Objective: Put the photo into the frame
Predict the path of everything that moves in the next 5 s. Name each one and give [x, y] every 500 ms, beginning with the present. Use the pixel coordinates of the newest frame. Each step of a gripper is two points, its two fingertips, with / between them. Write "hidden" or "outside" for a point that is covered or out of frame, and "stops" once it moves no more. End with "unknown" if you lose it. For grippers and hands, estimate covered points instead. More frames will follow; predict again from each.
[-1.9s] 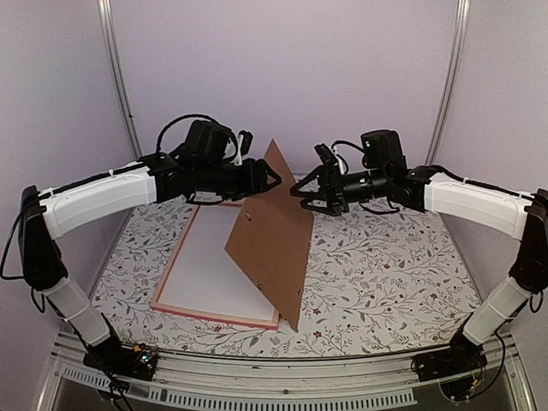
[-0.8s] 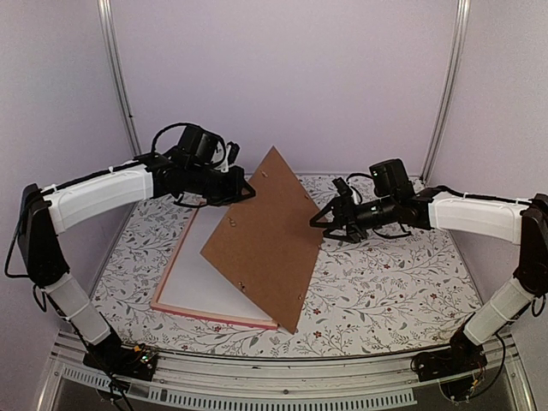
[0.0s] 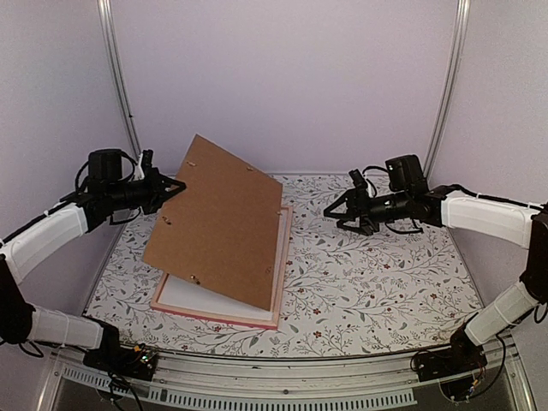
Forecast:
brown backing board: [220, 223] [221, 231] [223, 237] [223, 241] stops
robot's left gripper: [185, 187]/[185, 187] [185, 196]/[185, 196] [189, 203]/[189, 202] [189, 208]/[189, 208] stops
robot's right gripper: [325, 213]/[337, 225] [325, 217]/[338, 228] [324, 220]/[337, 231] [324, 225]/[338, 236] [325, 227]/[339, 238] [325, 228]/[339, 239] [325, 231]/[339, 242] [324, 232]/[338, 243] [323, 233]/[338, 244] [323, 236]/[338, 246] [302, 236]/[321, 243]

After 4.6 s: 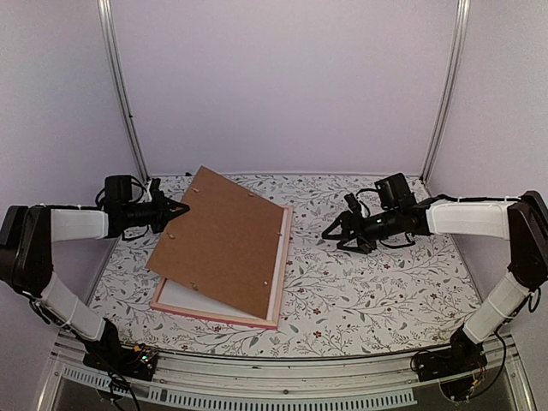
brown backing board: [222, 241] [222, 241] [222, 241] [223, 241] [239, 247] [250, 252] [261, 251] [265, 255] stops
pink wooden picture frame: [230, 262] [230, 262] [230, 262] [231, 263] [248, 268] [266, 270] [272, 272] stops
robot's left gripper: [188, 209]/[188, 208] [188, 210]/[188, 210] [189, 211]/[189, 210] [190, 211]/[190, 211] [203, 216]/[204, 215] [214, 222]/[214, 222] [226, 221]/[226, 221] [235, 216]/[235, 215] [236, 221]/[236, 221] stops
robot's right gripper: [323, 236]/[338, 247] [294, 238]/[313, 244] [274, 261]/[292, 260] [282, 260]/[294, 259] [303, 264]/[314, 263] [321, 262]/[332, 261] [325, 255]/[342, 254] [317, 236]/[340, 233] [311, 246]/[332, 242] [309, 252]/[329, 248] [312, 257]/[330, 253]

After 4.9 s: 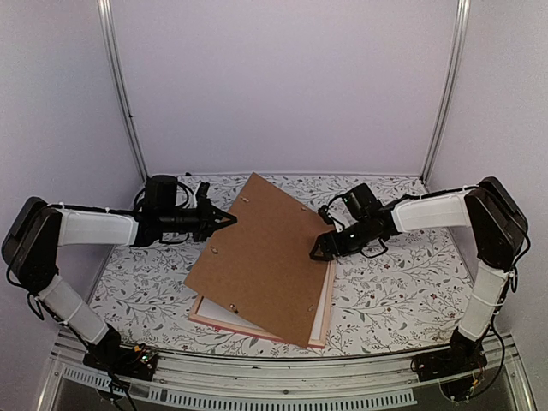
robot's right gripper: [312, 256]/[331, 252] [311, 257]/[329, 254] [310, 258]/[328, 257] [312, 258]/[330, 258] [313, 257]/[332, 258] [309, 242]/[328, 242] [309, 248]/[328, 248] [309, 251]/[328, 250] stops

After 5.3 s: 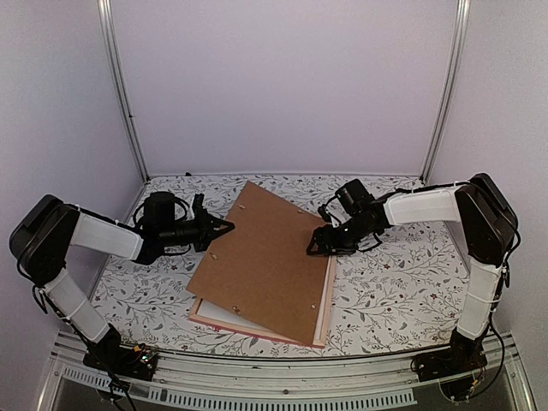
brown backing board: [267, 261] [268, 258] [270, 258] [271, 259] [272, 259] [274, 260] [275, 261] [276, 264] [277, 266] [277, 269] [277, 271]
robot's left gripper: [233, 227]/[234, 227] [233, 225]/[233, 224] [234, 227]/[234, 227] [235, 228]/[236, 227] [236, 227]/[236, 227] [238, 229]/[238, 228] [238, 231]/[239, 230] [237, 241]/[244, 232] [237, 245]/[248, 237] [232, 245]/[248, 239] [223, 234]/[242, 230]
robot's right gripper: [307, 253]/[327, 254] [306, 250]/[326, 251] [307, 250]/[326, 251] [308, 250]/[327, 251] [308, 250]/[328, 251] [308, 251]/[328, 252] [311, 248]/[333, 249] [316, 236]/[338, 237] [317, 239]/[339, 240] stops

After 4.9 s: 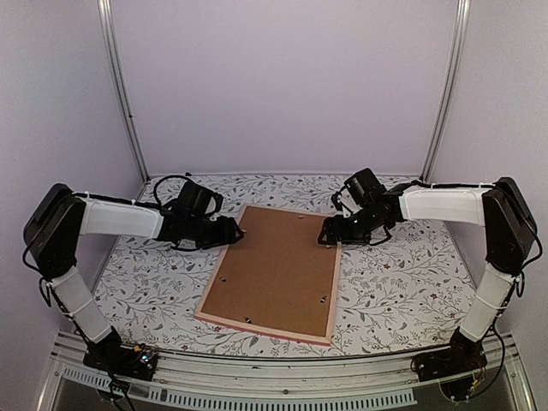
brown backing board: [277, 271] [277, 271] [277, 271] [279, 271] [284, 275] [289, 278] stops
pink wooden picture frame: [277, 272] [277, 272] [277, 272] [279, 273] [284, 276] [289, 279] stops
robot's left gripper: [226, 240]/[243, 236] [219, 230]/[238, 227] [220, 241]/[238, 238] [220, 251]/[237, 248] [227, 264]/[239, 262] [226, 255]/[246, 254] [230, 243]/[256, 245] [230, 238]/[252, 238] [229, 244]/[247, 243] [233, 244]/[245, 244] [235, 245]/[243, 244]
robot's right gripper: [319, 242]/[342, 242] [324, 240]/[347, 241] [327, 248]/[350, 250] [325, 254]/[347, 255] [325, 254]/[348, 256] [333, 254]/[355, 255] [334, 251]/[357, 252] stops

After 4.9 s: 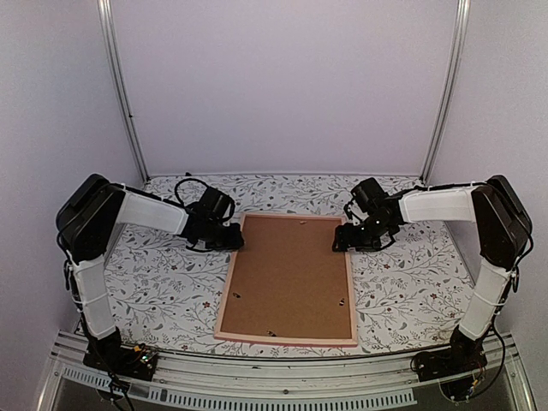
robot's left gripper: [235, 245]/[242, 244] [231, 246]/[246, 243] [217, 254]/[239, 253] [211, 283]/[236, 289] [207, 295]/[233, 305] [214, 292]/[237, 301] [222, 288]/[241, 294] [224, 288]/[236, 290] stops

